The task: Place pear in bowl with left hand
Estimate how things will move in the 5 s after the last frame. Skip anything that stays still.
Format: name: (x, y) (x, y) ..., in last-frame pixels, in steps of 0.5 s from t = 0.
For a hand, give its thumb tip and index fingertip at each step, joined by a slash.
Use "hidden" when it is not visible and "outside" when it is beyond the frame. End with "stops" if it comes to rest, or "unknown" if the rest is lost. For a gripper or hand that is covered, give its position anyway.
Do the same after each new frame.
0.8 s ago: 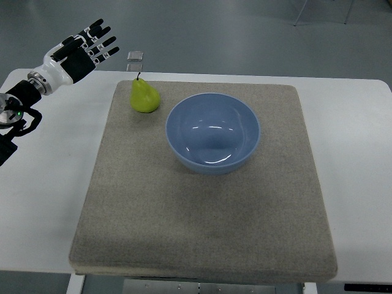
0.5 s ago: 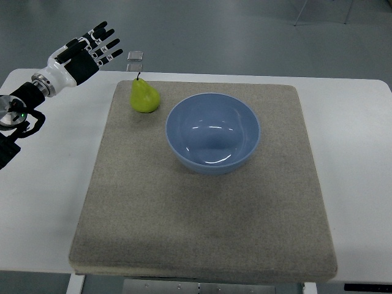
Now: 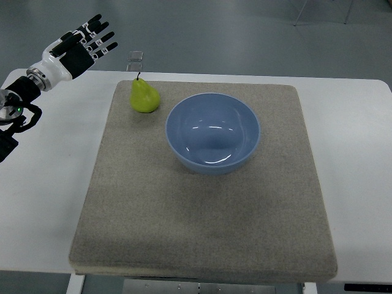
green pear: (145, 96) (145, 96) (145, 96) (145, 96) (145, 96) (145, 96) (145, 96) (143, 98) (140, 79) (153, 70) (195, 102)
black and white robot hand: (80, 36)/(100, 15) (96, 59)/(112, 34) (113, 75)/(129, 46) (129, 91)/(145, 57) (145, 107)/(160, 68) (143, 110)/(158, 78) (143, 114)/(157, 86) (144, 113)/(156, 90) (142, 96)/(154, 71) (152, 90)/(170, 63) (189, 122)/(216, 98)

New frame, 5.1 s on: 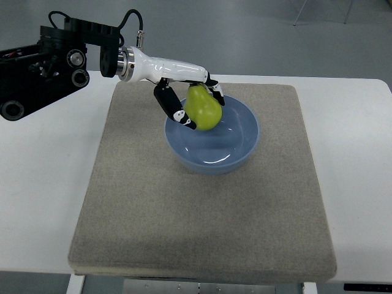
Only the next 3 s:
green pear: (203, 108) (205, 117) (209, 127) (209, 140) (208, 145) stops
black and white robot hand: (195, 128)/(224, 105) (198, 136)/(226, 115) (193, 137)/(231, 105) (186, 90)/(211, 44) (134, 43)/(146, 5) (88, 35)/(104, 11) (89, 48)/(111, 26)

